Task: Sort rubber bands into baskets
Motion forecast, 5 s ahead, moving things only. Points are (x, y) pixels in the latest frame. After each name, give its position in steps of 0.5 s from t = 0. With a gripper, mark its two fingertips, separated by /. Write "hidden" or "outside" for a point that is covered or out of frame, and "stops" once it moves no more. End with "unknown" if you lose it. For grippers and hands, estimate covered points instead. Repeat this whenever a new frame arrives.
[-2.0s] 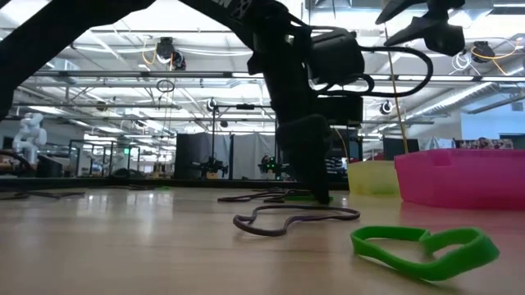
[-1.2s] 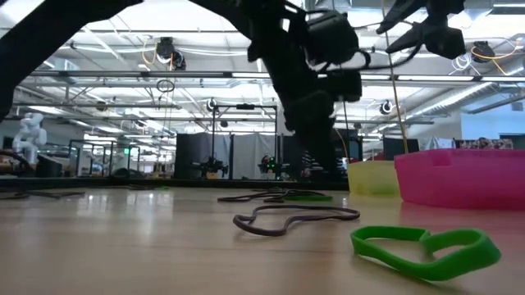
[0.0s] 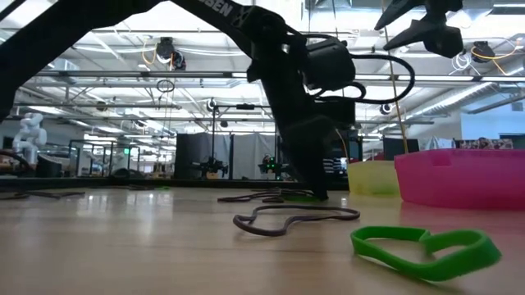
green rubber band: (303, 197) (317, 108) (354, 120) (367, 145) (369, 151) (381, 191) stops
robot's left gripper: (319, 201)/(320, 201) (338, 98)/(338, 98) (368, 109)/(368, 109) (371, 131)/(372, 131) (373, 137)/(374, 136) (372, 144)/(378, 137) (383, 129)/(385, 118) (343, 94)/(347, 82) (241, 88)/(242, 87) (231, 45)/(228, 39) outside
robot's right gripper: (375, 31)/(383, 49) (374, 30)/(383, 48) (374, 25)/(383, 45) (372, 32)/(380, 50) (373, 43)/(380, 58) (374, 40)/(381, 56) (382, 16)/(388, 35) outside/(375, 6) outside outside outside

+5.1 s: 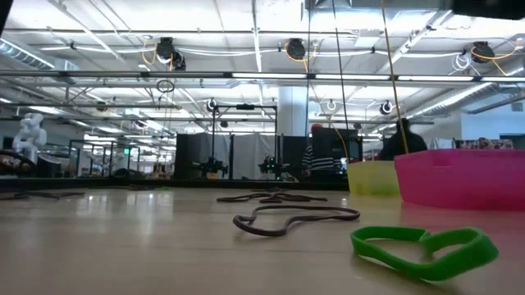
green rubber band: (425, 253) (425, 253) (425, 253) (425, 253) (425, 253) (426, 254) (426, 255) (413, 224) (390, 173) (367, 122) (368, 131)
robot's left gripper: outside (381, 186)/(420, 174) (407, 207)/(454, 198) (398, 206)/(429, 203) (371, 212)/(388, 212) (371, 220)/(388, 223) (394, 245)/(406, 249) (380, 203)/(380, 203) (426, 98)/(426, 98) (376, 92)/(376, 92) (362, 124)/(362, 124)
robot's right gripper: outside outside outside outside outside outside outside outside outside (480, 2)/(471, 26) (415, 18)/(421, 32)

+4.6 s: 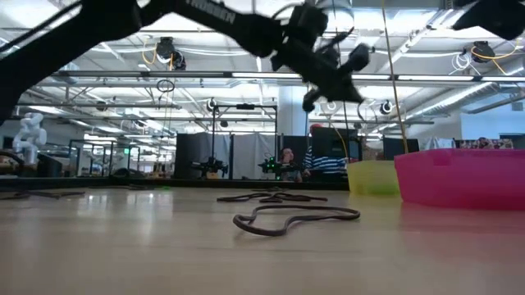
green rubber band: (363, 111) (369, 135) (374, 160) (377, 184) (378, 188) stops
green rubber band: (160, 188) (160, 188) (160, 188) (160, 188) (160, 188) (160, 188) (160, 188) (160, 188) (159, 188) (160, 187) (177, 176)
robot's left gripper: (365, 99)/(365, 99) (369, 127)/(369, 127) (374, 141)/(374, 141) (374, 144)/(378, 140) (362, 130)/(367, 119) (267, 105)/(274, 100) (176, 139)/(179, 139) (151, 174)/(153, 176) (141, 185)/(143, 187) (141, 190)/(143, 191) (165, 176)/(165, 176)
robot's right gripper: (461, 7)/(456, 28) (412, 23)/(419, 36) (428, 64)/(440, 69) (426, 79)/(437, 83) (424, 87)/(432, 90) (394, 69)/(400, 75) (344, 83)/(355, 92) (311, 95)/(322, 107) (310, 95)/(321, 107) (311, 91)/(321, 104) (313, 85)/(322, 99)

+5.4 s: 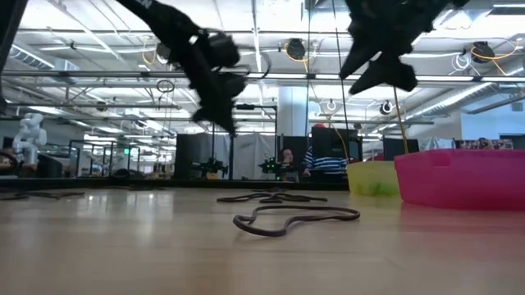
green rubber band: (236, 134) (334, 92) (370, 132) (376, 158) (382, 189) stops
robot's left gripper: (236, 138)/(236, 138) (330, 105)/(330, 104) (372, 139)/(373, 139) (369, 147)/(374, 143) (367, 153)/(376, 146) (365, 120)/(372, 109) (267, 93)/(271, 86) (206, 49)/(206, 36) (14, 29)/outside outside outside
robot's right gripper: (336, 81)/(345, 95) (392, 84)/(404, 92) (416, 94)/(427, 99) (417, 93)/(427, 98) (416, 92)/(427, 98) (395, 79)/(404, 87) (384, 79)/(391, 88) (343, 69)/(344, 79) (313, 12)/(313, 37) outside outside

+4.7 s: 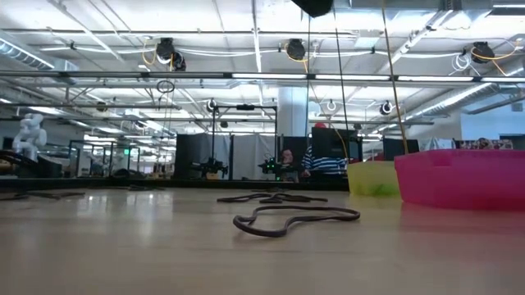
robot's right gripper: outside outside outside outside outside outside/(273, 3) outside outside outside outside outside

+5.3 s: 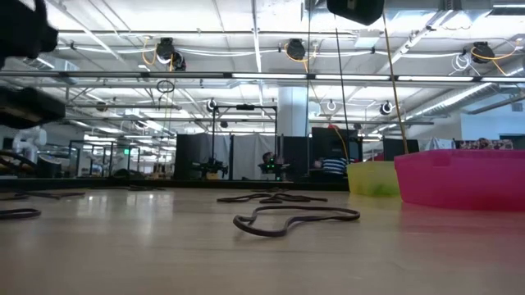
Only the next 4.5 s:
green rubber band: hidden (107, 23) (283, 46) (337, 96) (361, 153) (376, 188) stops
robot's left gripper: outside (103, 15)/(103, 15) (300, 34)/(300, 34) (370, 112)/(370, 112) (366, 140)/(368, 138) (361, 128)/(366, 118) (262, 99)/(265, 96) (215, 93)/(217, 88) (204, 122)/(206, 115) (203, 123)/(206, 115)
robot's right gripper: outside outside/(316, 3) (381, 26)/(386, 37) (412, 41)/(414, 45) (401, 47)/(400, 57) (380, 34)/(382, 47) (331, 56)/(335, 71) (278, 90)/(284, 101) (279, 159)/(283, 163) (283, 200)/(288, 200)

